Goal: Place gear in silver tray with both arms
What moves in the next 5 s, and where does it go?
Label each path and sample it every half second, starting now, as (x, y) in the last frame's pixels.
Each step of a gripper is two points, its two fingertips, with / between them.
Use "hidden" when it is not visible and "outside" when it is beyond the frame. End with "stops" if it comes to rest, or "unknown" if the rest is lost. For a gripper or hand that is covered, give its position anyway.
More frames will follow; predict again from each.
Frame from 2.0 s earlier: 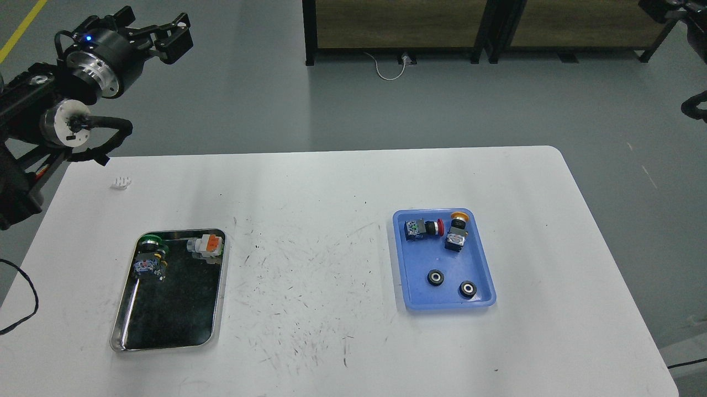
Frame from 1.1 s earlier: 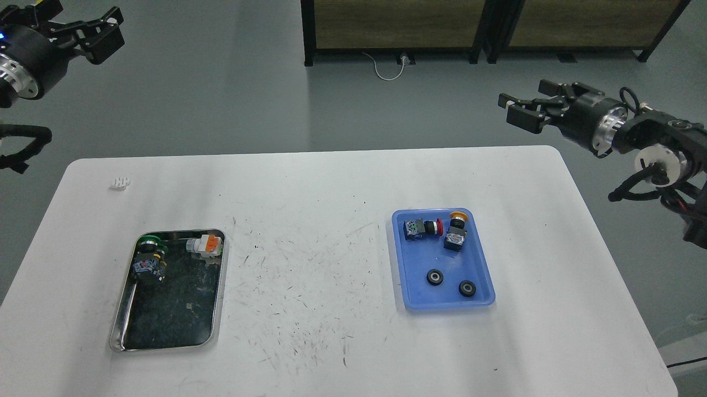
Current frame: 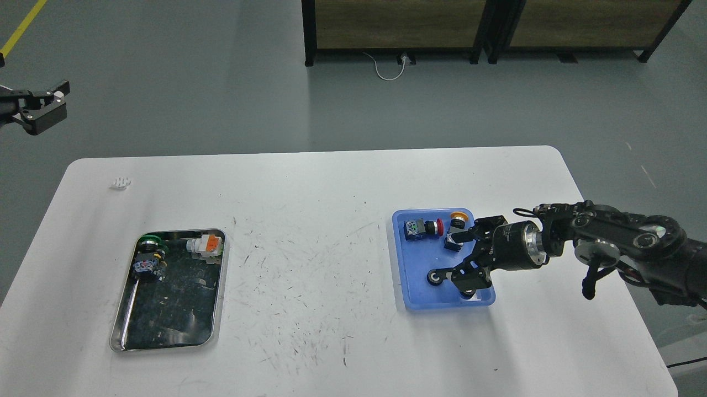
small black gear: (435, 277) (435, 277) (435, 277) (435, 277) (435, 277) (434, 277) (386, 262) (326, 298) (316, 300) stops
robot's left gripper: (38, 52)/(40, 99) (38, 57)/(40, 103) (34, 57)/(36, 104) (28, 58)/(30, 105) (25, 59)/(28, 106) (25, 62)/(28, 108) (28, 62)/(30, 108) (24, 59)/(27, 106) (22, 65)/(25, 112) (41, 65)/(44, 111) (195, 124)/(188, 159)
robot's right gripper: (440, 223)/(461, 254) (427, 238)/(450, 265) (423, 244)/(445, 266) (424, 252)/(442, 268) (430, 260)/(442, 271) (432, 259)/(439, 266) (387, 242)/(394, 248) (324, 279)/(336, 284) (305, 268)/(331, 279) (312, 210)/(340, 226) (438, 81)/(453, 113)

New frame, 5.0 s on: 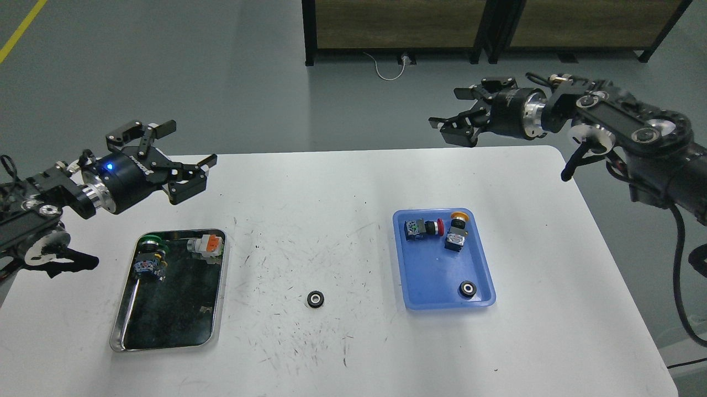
small black gear: (315, 299) (315, 299) (315, 299) (315, 299) (315, 299) (315, 298) (312, 294) (239, 252) (191, 281) (180, 305) (181, 311)
robot's left gripper: (200, 127)/(193, 162) (340, 224)/(322, 249) (345, 268)/(325, 290) (332, 279)/(313, 302) (325, 290)/(311, 308) (326, 292)/(315, 305) (323, 294)/(318, 300) (264, 250)/(260, 257) (200, 276)/(195, 284) (188, 299)/(179, 316) (179, 262)/(166, 294)
robot's right gripper: (442, 77)/(456, 110) (526, 18)/(529, 60) (528, 23)/(531, 65) (525, 25)/(528, 67) (524, 29)/(528, 70) (523, 32)/(527, 73) (522, 33)/(527, 74) (518, 33)/(522, 74) (510, 36)/(515, 76) (501, 40)/(507, 80) (480, 50)/(489, 88)

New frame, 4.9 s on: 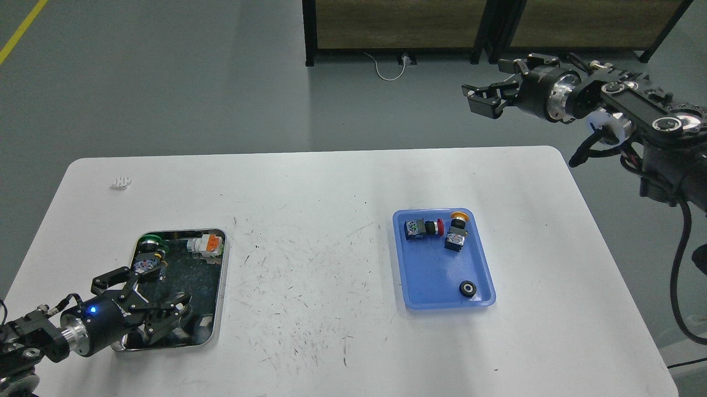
small black gear: (467, 289) (467, 289) (467, 289) (467, 289) (467, 289) (467, 289) (467, 289) (467, 289) (466, 288) (453, 261) (392, 260)
robot's left gripper: (181, 273)/(168, 304) (143, 190)/(139, 227) (119, 130)/(121, 171) stops
robot's right gripper: (489, 44)/(496, 83) (461, 126)/(479, 158) (479, 218)/(502, 247) (465, 248)/(490, 274) (453, 251)/(476, 274) (452, 258)/(471, 277) (446, 259)/(464, 276) (450, 264)/(468, 280) (453, 269)/(465, 279) (453, 268)/(460, 275) (385, 231)/(392, 237)

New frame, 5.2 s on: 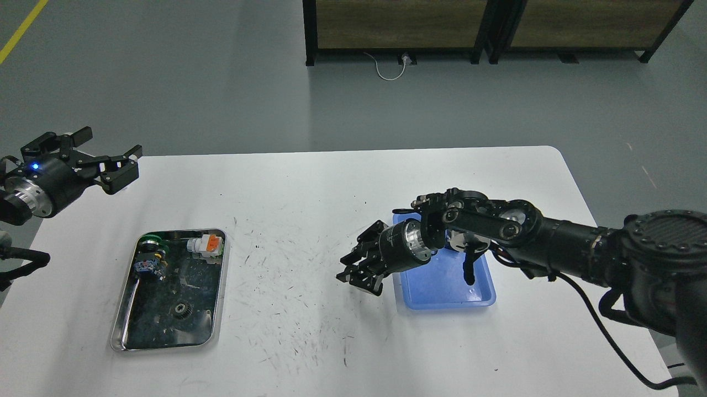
small black gear: (349, 272) (330, 278) (313, 270) (313, 270) (313, 270) (313, 270) (313, 270) (313, 270) (313, 270) (299, 263) (219, 236)
robot's left gripper: (119, 125)/(120, 166) (118, 122)/(120, 163) (121, 124)/(122, 165) (173, 135)/(171, 174) (267, 208)/(256, 240) (312, 243)/(297, 272) (321, 254)/(305, 283) (319, 258)/(306, 281) (319, 267)/(312, 278) (320, 263)/(315, 270) (225, 227)/(221, 235)
robot's right gripper: (345, 248)/(353, 253) (309, 253)/(335, 267) (312, 226)/(339, 244) (371, 136)/(392, 163) (443, 78)/(457, 111) (445, 79)/(460, 112) stops

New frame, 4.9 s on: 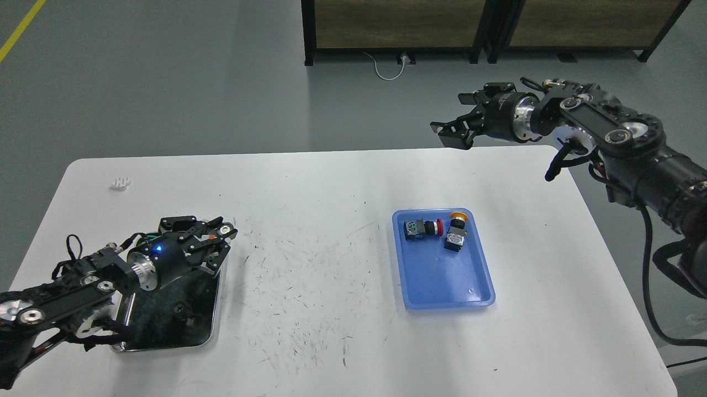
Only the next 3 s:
small black gear: (225, 229) (187, 269) (187, 283) stops
robot's left gripper: (246, 225)/(242, 234) (191, 264)/(187, 273) (184, 262)/(173, 290) (158, 153)/(152, 190) (192, 25)/(194, 73) outside/(171, 14) unknown
robot's right gripper: (447, 82)/(461, 115) (445, 82)/(459, 115) (444, 82)/(459, 115) (497, 35)/(502, 76) outside/(619, 40) outside/(647, 18) unknown

